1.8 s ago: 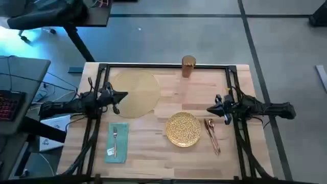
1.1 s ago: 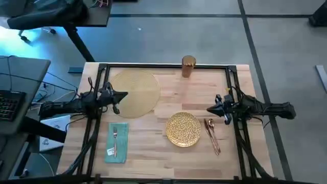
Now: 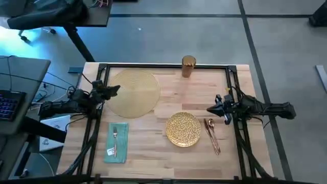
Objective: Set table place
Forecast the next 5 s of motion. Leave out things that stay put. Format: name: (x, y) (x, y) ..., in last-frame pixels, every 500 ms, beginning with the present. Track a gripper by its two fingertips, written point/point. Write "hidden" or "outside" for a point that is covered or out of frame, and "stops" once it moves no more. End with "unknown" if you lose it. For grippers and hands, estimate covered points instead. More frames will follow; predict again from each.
copper fork: (115, 142) (115, 142) (115, 142) (115, 142) (115, 142) (114, 143) (137, 135) (165, 127) (199, 126) (206, 131) (205, 132)
left gripper: (121, 86)/(117, 95) (122, 103)/(122, 104) (123, 130)/(117, 135) (121, 134)/(113, 137) (119, 137)/(111, 137) (117, 136)/(114, 136) (138, 129)/(136, 129) (166, 121)/(163, 121) (200, 121)/(198, 121) (207, 126)/(205, 126) (206, 125)/(203, 126)

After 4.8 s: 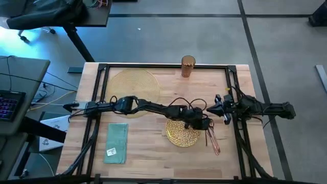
gold patterned plate: (183, 129) (183, 129) (183, 129) (183, 129) (183, 129) (183, 129) (181, 126) (177, 117) (185, 107) (195, 99) (195, 99)
amber plastic cup: (188, 66) (188, 66) (188, 66) (188, 66) (188, 66) (188, 66) (188, 66) (188, 66) (188, 65) (189, 62) (183, 76)
left gripper: (206, 126)/(204, 126) (205, 123)/(201, 126) (189, 118)/(185, 125) (159, 113)/(154, 121) (147, 110)/(142, 118) (140, 112)/(136, 120) (136, 110)/(131, 118) (133, 107)/(127, 116) (132, 108)/(126, 118) stops
right gripper: (206, 109)/(207, 110) (206, 109)/(207, 110) (207, 107)/(207, 109) (206, 102)/(207, 104) (199, 105)/(202, 108) (189, 113)/(195, 118) (185, 111)/(191, 117) (184, 99)/(189, 108) (193, 90)/(198, 98) (205, 82)/(209, 89) (204, 84)/(208, 90)

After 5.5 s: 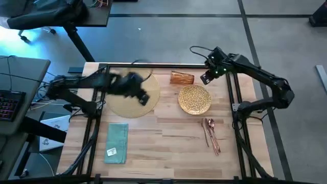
amber plastic cup: (182, 78) (182, 78) (182, 78) (183, 76) (180, 71) (173, 67) (169, 65) hidden (170, 73) stops
left gripper: (149, 97)/(144, 105) (163, 86)/(159, 94) (176, 77)/(172, 85) (179, 77)/(175, 84) (178, 76)/(174, 82) (175, 70)/(170, 75) (173, 70)/(167, 73) (173, 77)/(167, 78) stops
right gripper: (201, 77)/(205, 84) (208, 83)/(213, 92) (214, 89)/(220, 99) (216, 91)/(222, 102) (215, 90)/(221, 100) (214, 88)/(220, 99) stops

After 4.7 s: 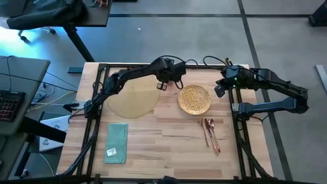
left gripper: (175, 78)/(166, 79) (175, 78)/(165, 79) (175, 89)/(164, 91) (163, 120)/(152, 124) (129, 149)/(119, 153) (121, 152)/(110, 156) (120, 153)/(111, 157) (120, 154)/(111, 158) (118, 154)/(112, 158) (115, 154)/(112, 157) (114, 155)/(112, 157)
right gripper: (215, 88)/(220, 97) (215, 88)/(220, 97) (213, 86)/(218, 95) (207, 85)/(213, 93) (200, 88)/(207, 95) (195, 93)/(201, 98) (195, 96)/(200, 100) stops

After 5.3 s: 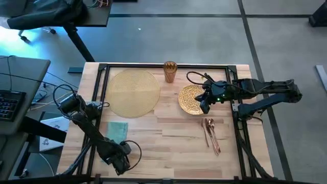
teal cloth napkin: (114, 142) (115, 142) (116, 138) (151, 142) (160, 142) (152, 143) (151, 143) (155, 138) (154, 124) (142, 135) (161, 137)
left gripper: (113, 155)/(112, 157) (115, 154)/(113, 155) (122, 146)/(120, 147) (145, 130)/(145, 131) (142, 134)/(141, 135) (141, 133)/(141, 135) (143, 131)/(142, 133) (143, 127)/(143, 129) (139, 113)/(138, 115) (146, 115)/(146, 117) (150, 123)/(150, 125)
right gripper: (194, 98)/(199, 101) (194, 98)/(199, 101) (193, 98)/(198, 101) (189, 96)/(194, 99) (183, 107)/(187, 111) (166, 126)/(166, 133) (161, 130)/(163, 138) (167, 124)/(168, 128) (180, 108)/(181, 109) (180, 123)/(180, 126) (179, 124)/(177, 133)

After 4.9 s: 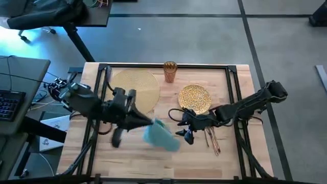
teal cloth napkin: (161, 135) (160, 141) (160, 142) (160, 143) (160, 138) (162, 132) (161, 131) (159, 127) (149, 122) (140, 124) (149, 140)
left gripper: (154, 122)/(153, 124) (136, 129)/(135, 131) (135, 130)/(134, 131) (134, 130)/(134, 132) (135, 123)/(134, 124) (137, 113)/(136, 115) (144, 110)/(143, 112) (139, 105)/(139, 107) (132, 105)/(132, 107) (125, 111)/(124, 113) (102, 149)/(100, 151)
right gripper: (177, 124)/(175, 133) (183, 125)/(182, 134) (182, 133)/(182, 141) (180, 140)/(182, 148) (182, 129)/(184, 136) (184, 114)/(186, 119) (177, 121)/(179, 130) (159, 125)/(158, 132) (158, 121)/(158, 125) (161, 115)/(161, 117) (182, 146)/(183, 148)

